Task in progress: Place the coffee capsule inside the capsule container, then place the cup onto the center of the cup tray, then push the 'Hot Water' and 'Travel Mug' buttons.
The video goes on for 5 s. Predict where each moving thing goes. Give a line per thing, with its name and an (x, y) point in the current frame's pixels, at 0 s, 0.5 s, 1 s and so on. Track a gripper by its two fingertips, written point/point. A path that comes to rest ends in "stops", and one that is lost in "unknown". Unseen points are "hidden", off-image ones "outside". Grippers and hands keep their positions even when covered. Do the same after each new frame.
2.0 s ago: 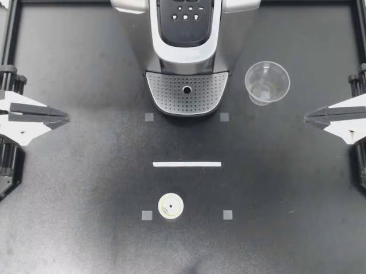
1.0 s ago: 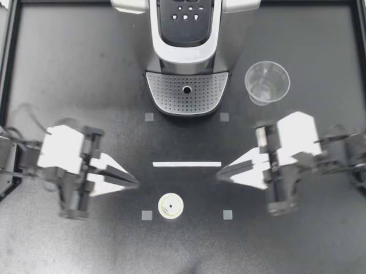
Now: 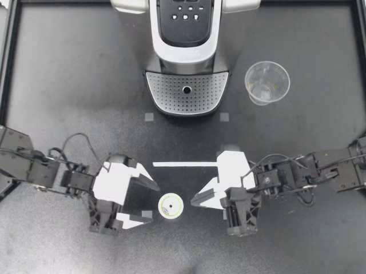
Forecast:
black and silver coffee machine lid: (185, 29) (185, 29) (185, 29) (185, 29) (185, 29) (185, 29) (185, 29) (185, 29) (185, 26) (185, 21) (185, 15)
robot's left gripper: (159, 186)/(150, 226) (165, 188)/(156, 227) (173, 188)/(164, 227) (179, 190)/(170, 228) (178, 196)/(172, 222) (178, 194)/(172, 221) stops
robot's right gripper: (194, 201)/(194, 200) (191, 204)/(191, 203) (187, 205)/(187, 205) (184, 206)/(184, 205) (185, 206)/(185, 206) (188, 196)/(188, 195) (203, 99)/(203, 99) (205, 72)/(205, 72) (200, 56)/(201, 56) (202, 33)/(202, 33) (205, 1)/(205, 0)

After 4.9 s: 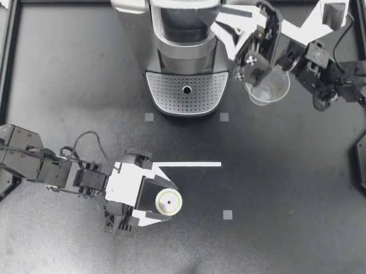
white coffee capsule: (169, 202) (172, 199) (174, 195) (176, 188) (175, 127) (176, 76) (179, 62) (182, 58) (183, 58) (183, 56) (182, 55)
black and silver coffee machine lid: (185, 15) (185, 12) (185, 8) (185, 5) stops
robot's left gripper: (176, 192)/(170, 220) (178, 191)/(172, 220) (181, 184)/(174, 212) (186, 179)/(178, 210) (182, 112)/(173, 145) (181, 61)/(175, 95) (185, 49)/(179, 82) (188, 44)/(183, 76) (191, 37)/(183, 80) (192, 36)/(184, 82) (181, 37)/(175, 85)
robot's right gripper: (204, 7)/(204, 6) outside outside outside outside outside outside outside outside outside outside

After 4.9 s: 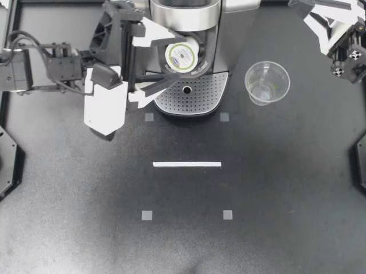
white coffee capsule: (182, 55) (182, 54) (182, 54) (182, 54) (186, 51) (185, 51) (185, 51) (185, 51) (185, 46) hidden hidden
black and silver coffee machine lid: (185, 5) (185, 5) (185, 5) (185, 5) (185, 5) (185, 5) (185, 5) (185, 5) (185, 7) (185, 17) (185, 27)
robot's left gripper: (184, 33)/(177, 81) (160, 68)/(156, 120) (165, 81)/(163, 107) (185, 64)/(185, 68) (190, 56)/(190, 60) (143, 112)/(143, 116) (132, 133)/(131, 137) stops
robot's right gripper: outside outside (292, 1)/(292, 0) (294, 0)/outside (296, 1)/(296, 1) outside outside outside outside outside (203, 11)/(204, 10)

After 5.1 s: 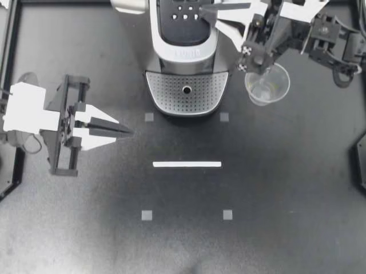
clear plastic cup: (267, 83) (267, 83) (267, 83) (267, 83) (267, 83) (267, 83) (267, 87) (250, 89) (221, 85) (202, 80) (198, 79)
robot's left gripper: (131, 134)/(130, 137) (131, 134)/(131, 138) (138, 140)/(137, 143) (139, 141)/(139, 145) (139, 141)/(139, 145) (139, 141)/(139, 145) (138, 142)/(138, 145) (138, 142)/(137, 146) (137, 143)/(136, 146) (132, 143)/(132, 146) (130, 143)/(129, 146)
robot's right gripper: (205, 14)/(205, 14) (268, 41)/(268, 40) (305, 81)/(305, 81) (303, 83)/(309, 83) (289, 83)/(306, 83) (282, 83)/(300, 84) (286, 83)/(293, 83) (276, 82)/(277, 82) (237, 75)/(238, 75) (222, 71)/(223, 71) (218, 69)/(219, 69)

